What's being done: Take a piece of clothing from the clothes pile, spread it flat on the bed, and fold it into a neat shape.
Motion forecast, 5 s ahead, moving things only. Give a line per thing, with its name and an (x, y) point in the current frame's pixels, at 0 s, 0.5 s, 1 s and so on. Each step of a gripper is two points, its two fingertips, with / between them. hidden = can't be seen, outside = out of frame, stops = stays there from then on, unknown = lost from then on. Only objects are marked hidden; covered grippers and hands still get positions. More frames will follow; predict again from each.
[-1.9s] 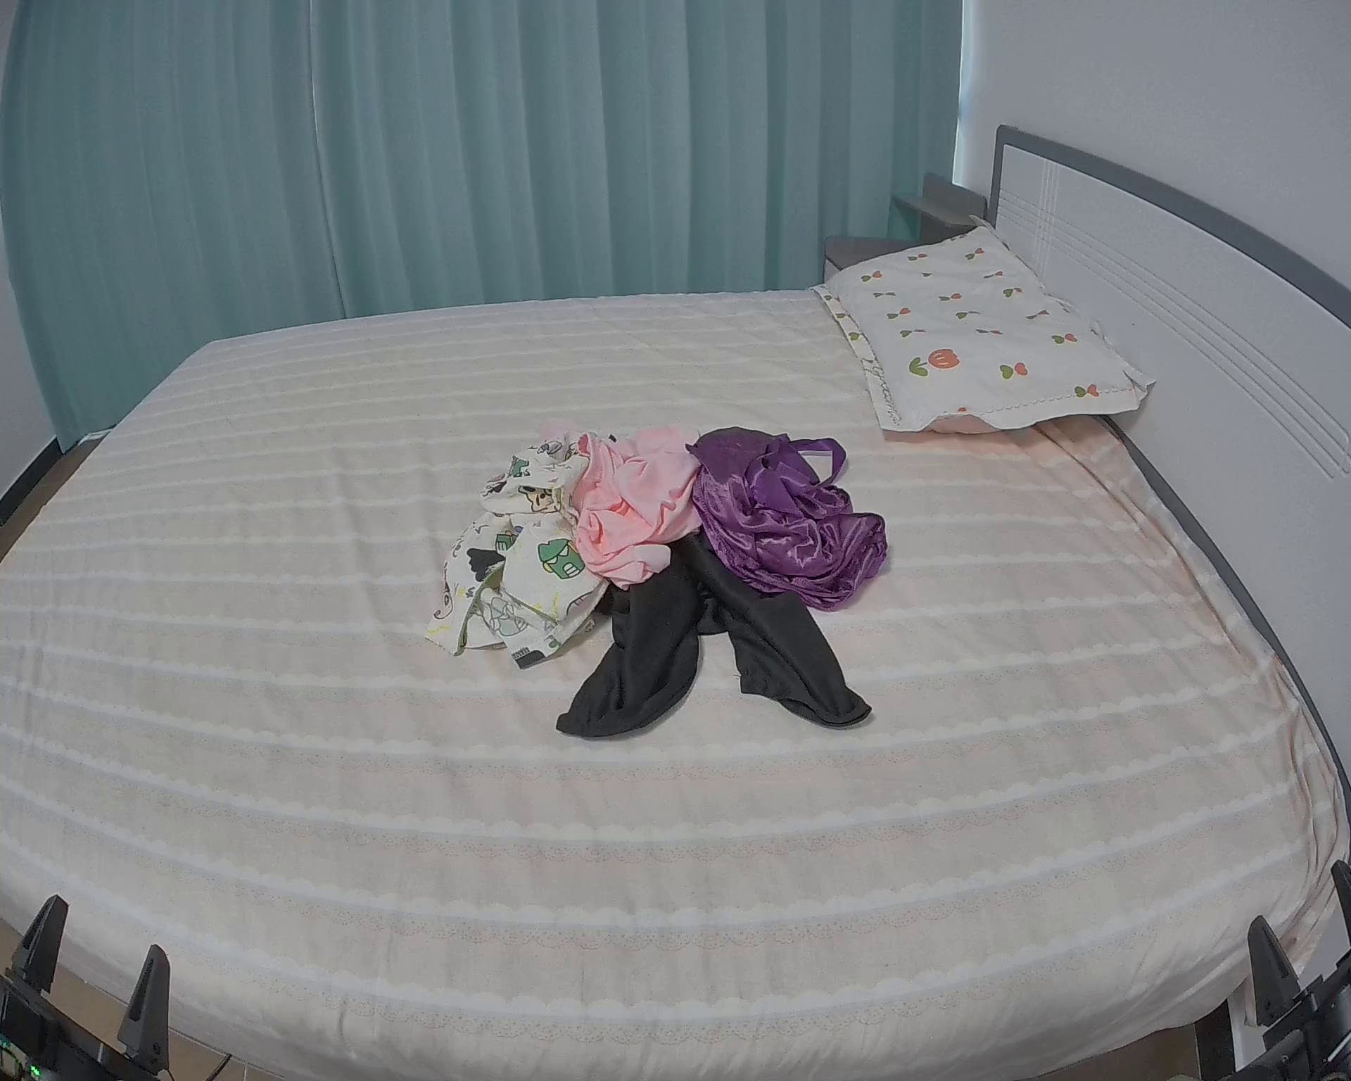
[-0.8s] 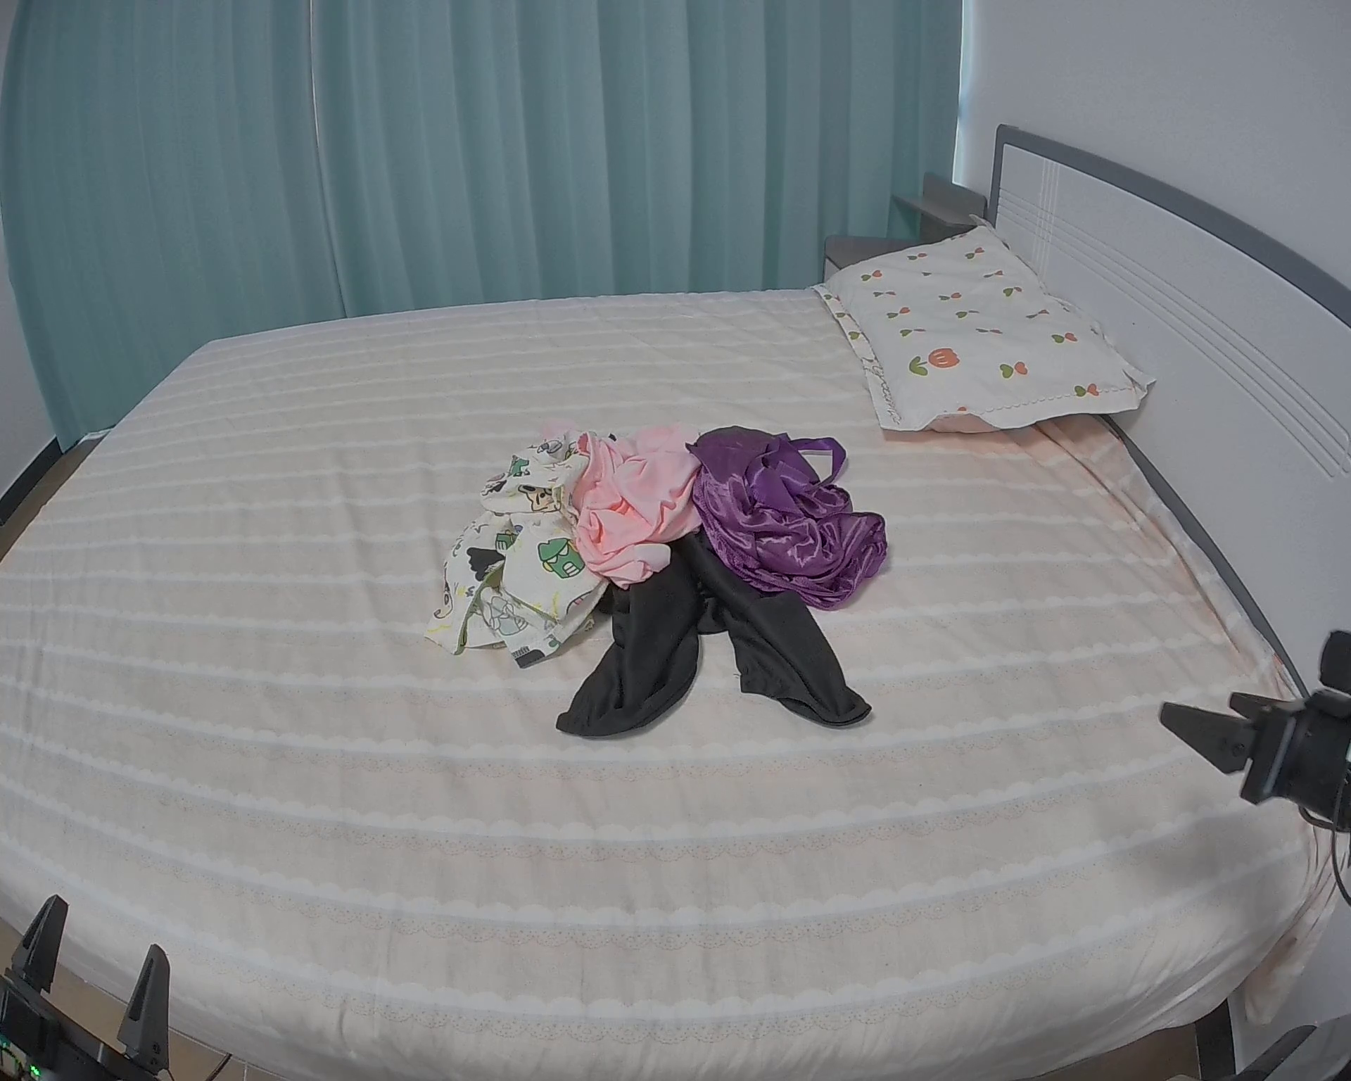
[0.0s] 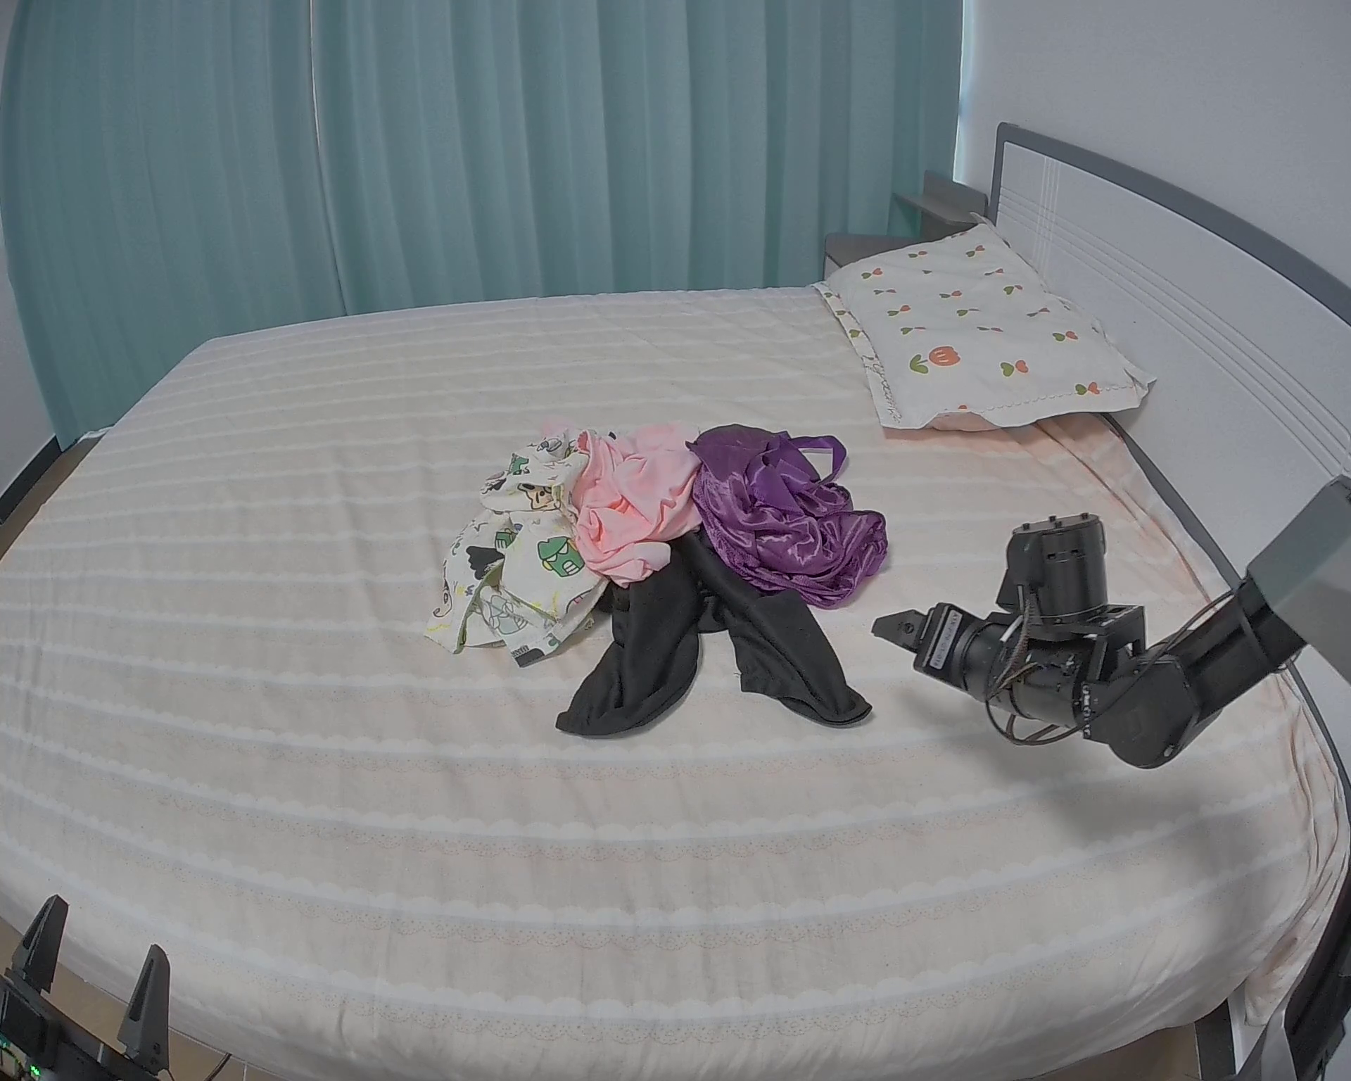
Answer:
black shirt: (707, 616) (707, 616) (707, 616) (708, 617) (714, 620) (727, 628) (729, 635) stops
robot's left gripper: (62, 900)/(158, 949) (62, 900)/(158, 949) (62, 900)/(158, 949) (62, 900)/(158, 949) (62, 900)/(158, 950) (70, 899)/(173, 962) (44, 809)/(128, 867) (202, 730)/(301, 755) (415, 714)/(519, 705) (560, 703)/(653, 679) (575, 697)/(659, 674)
robot's right gripper: (884, 619)/(966, 659) (821, 642)/(903, 676) (784, 642)/(864, 673) (798, 663)/(828, 673) (833, 682)/(839, 685) (856, 704)/(861, 709) (853, 727)/(858, 732) (856, 733)/(861, 737) (853, 742)/(858, 746) stops

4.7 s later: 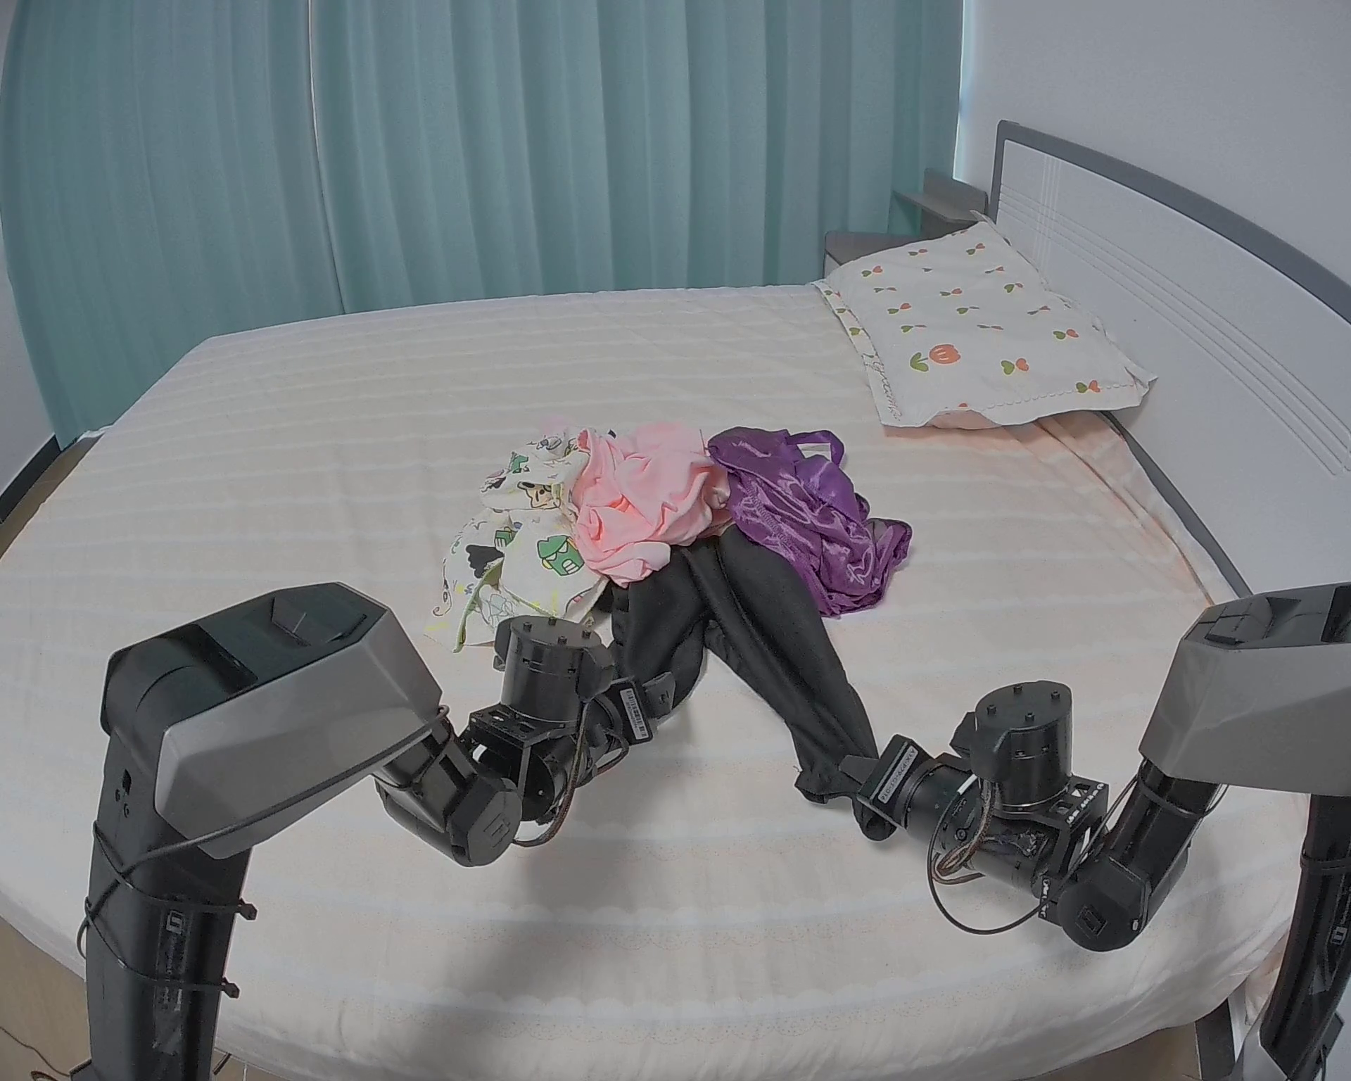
black shirt: (733, 644) (731, 639) (729, 634) (717, 678) (703, 733) (694, 774) (701, 760) (709, 745) (726, 736) (756, 733) (769, 748)
purple satin garment: (806, 517) (807, 517) (808, 517) (807, 522) (804, 528) (804, 530) (813, 519) (822, 509) (856, 502) (927, 502) (994, 502)
pink garment: (644, 496) (644, 497) (644, 498) (643, 503) (641, 508) (642, 511) (655, 502) (668, 493) (708, 487) (790, 486) (870, 486)
robot's left gripper: (573, 704)/(666, 680) (599, 687)/(619, 681) (569, 625)/(574, 622) (508, 446)/(513, 441) (464, 522)/(468, 516) (555, 719)/(560, 715) (549, 753)/(555, 749) (540, 740)/(545, 737) (525, 717)/(530, 712) stops
robot's right gripper: (849, 756)/(854, 760) (848, 753)/(853, 758) (854, 698)/(858, 702) (942, 517)/(944, 522) (934, 580)/(934, 584) (836, 704)/(839, 707) (835, 708)/(839, 711) (839, 703)/(842, 706) (853, 687)/(856, 690) stops

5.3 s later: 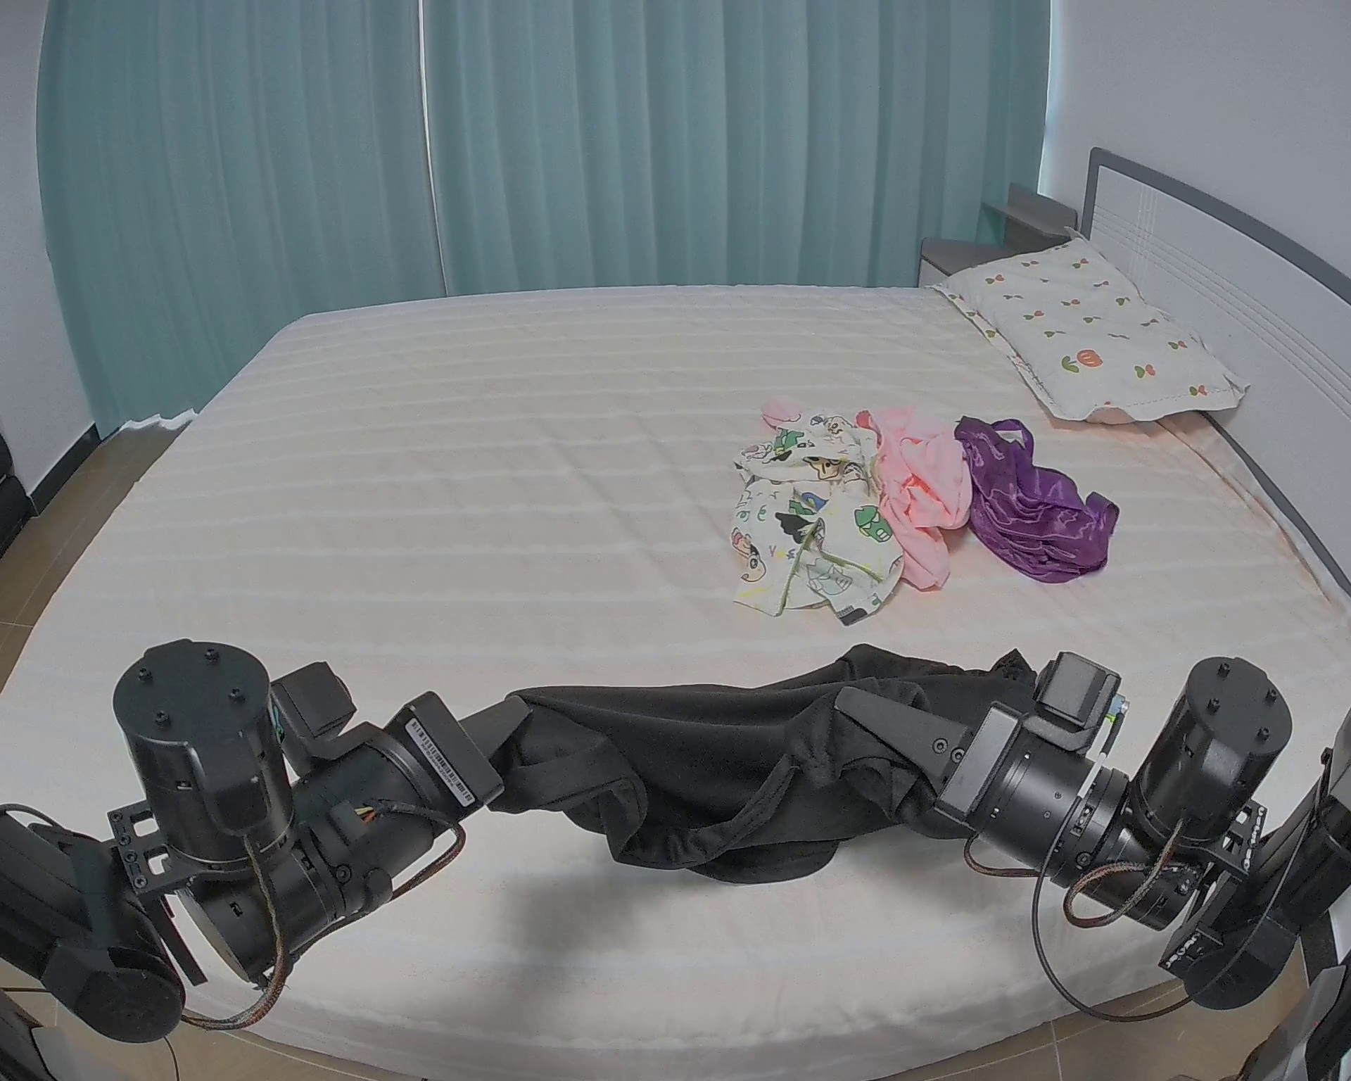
black shirt: (777, 758) (787, 768) (796, 772) (805, 780) (800, 766) (768, 749) (744, 703) (725, 650) (705, 598) (705, 604) (707, 612)
purple satin garment: (1032, 502) (1087, 502) (1133, 502) (1162, 502) (1157, 487) (1141, 460) stops
pink garment: (914, 486) (986, 486) (1046, 487) (1085, 489) (1081, 471) (1064, 445) stops
robot's left gripper: (517, 712)/(522, 708) (515, 710)/(520, 706) (515, 711)/(520, 707) (512, 727)/(517, 724) (494, 740)/(499, 737) (418, 614)/(421, 608) (312, 394)/(314, 385) (404, 379)/(407, 372) (448, 416)/(451, 410) (466, 462)/(469, 456) (474, 478)/(477, 473)
robot's right gripper: (852, 688)/(855, 692) (850, 692)/(853, 695) (850, 693)/(853, 696) (888, 668)/(891, 672) (974, 733)/(976, 735) (1162, 661)/(1155, 662) (1231, 119)/(1227, 129) (1045, 207)/(1047, 215) (998, 319)/(1001, 325) (980, 360)/(983, 365) (970, 378)/(973, 383)

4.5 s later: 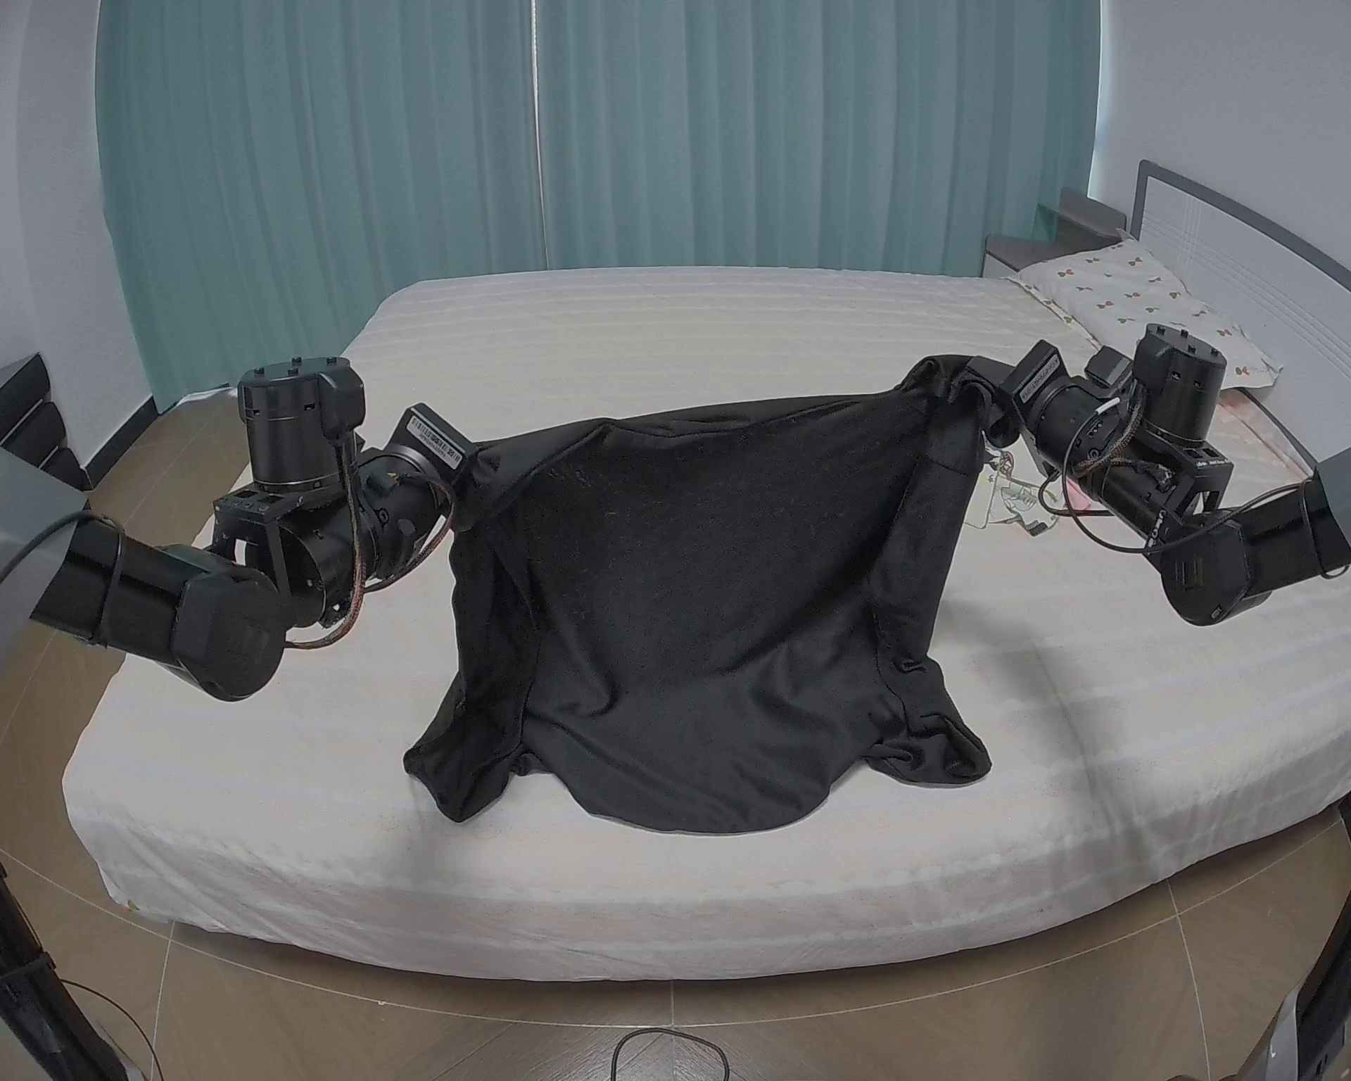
black shirt: (705, 604) (706, 611) (708, 619) (709, 627) (711, 631) (711, 625) (723, 631) (735, 638) (748, 672) stops
robot's left gripper: (466, 460)/(469, 455) (474, 477)/(477, 472) (473, 501)/(476, 496) (474, 510)/(478, 505) (477, 524)/(481, 520) (476, 511)/(480, 507) (442, 495)/(445, 490) (443, 465)/(446, 460) (435, 510)/(487, 439) (424, 565)/(480, 493) (392, 625)/(451, 547)
robot's right gripper: (980, 359)/(984, 365) (971, 376)/(974, 382) (966, 393)/(970, 398) (965, 398)/(968, 403) (961, 400)/(965, 406) (964, 393)/(967, 398) (984, 353)/(987, 359) (983, 340)/(986, 345) (937, 381)/(985, 431) (942, 462)/(1003, 513) (990, 438)/(1036, 505)

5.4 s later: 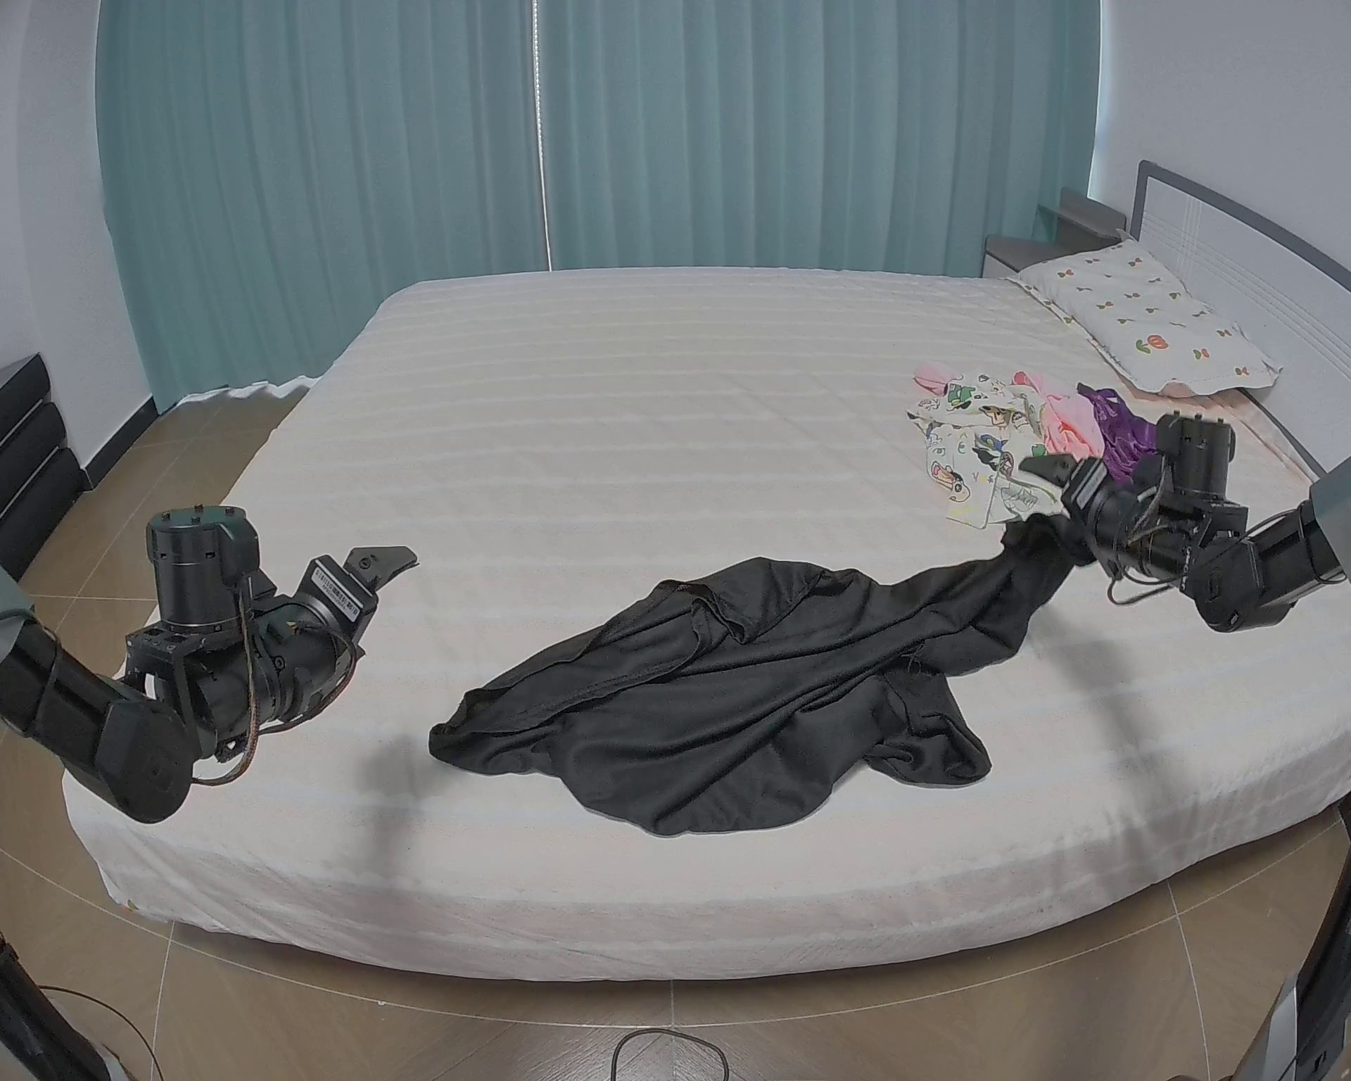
black shirt: (754, 682) (754, 690) (754, 690) (754, 690) (754, 690) (754, 690) (754, 690) (745, 684) (735, 702) (726, 726) (728, 777)
purple satin garment: (1138, 450) (1138, 450) (1138, 450) (1138, 450) (1138, 450) (1138, 450) (1138, 450) (1129, 448) (1131, 455) (1134, 465) (1148, 487)
pink garment: (1060, 435) (1060, 435) (1060, 435) (1060, 435) (1060, 435) (1060, 435) (1060, 435) (1051, 433) (1051, 440) (1054, 450) (1069, 473)
robot's left gripper: (362, 649)/(414, 560) (370, 710)/(409, 612) (368, 714)/(406, 615) (379, 721)/(415, 623) (357, 739)/(391, 642) (346, 764)/(378, 666) (348, 770)/(374, 667) (357, 775)/(382, 671) stops
robot's right gripper: (1031, 458)/(1075, 524) (1030, 588)/(1086, 647) (1089, 506)/(1131, 593) (1082, 584)/(1130, 666) (1091, 638)/(1135, 719) (1099, 657)/(1140, 737) (1106, 658)/(1146, 737) (1097, 678)/(1138, 756) (1097, 674)/(1138, 752) stops

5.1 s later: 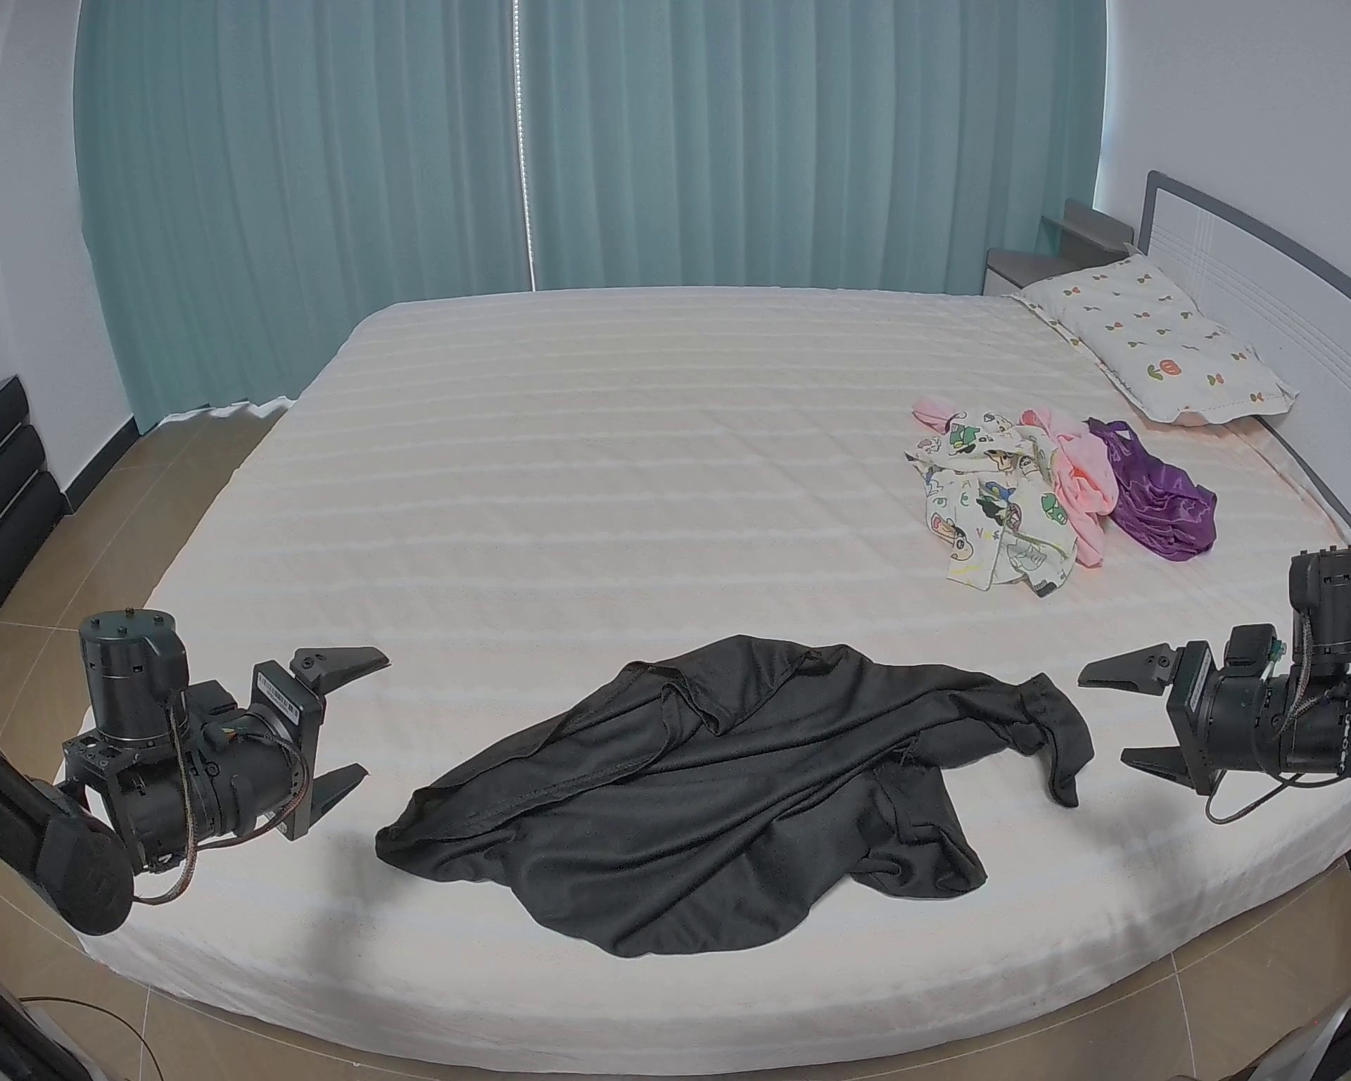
black shirt: (728, 788) (729, 824) (730, 861) (730, 883) (730, 883) (730, 883) (730, 883) (727, 880) (697, 855) (667, 830) (659, 825)
purple satin garment: (1151, 492) (1161, 505) (1172, 518) stops
pink garment: (1072, 477) (1083, 491) (1093, 505) stops
robot's left gripper: (363, 768)/(384, 660) (364, 770)/(386, 663) (375, 739)/(399, 634) (468, 727)/(527, 642) (587, 755)/(674, 691) (640, 772)/(734, 717) (638, 772)/(731, 718) (659, 752)/(709, 722) (534, 647)/(538, 643) (410, 603)/(413, 598) (398, 604)/(401, 600)
robot's right gripper: (1087, 671)/(1128, 747) (1067, 676)/(1110, 750) (1063, 684)/(1106, 758) (1063, 687)/(1106, 761) (1066, 683)/(1108, 758) (1069, 681)/(1110, 756) (1070, 681)/(1112, 755) (1075, 691)/(1116, 766) (1080, 697)/(1120, 771) (1068, 661)/(1106, 734) (987, 608)/(1033, 680)

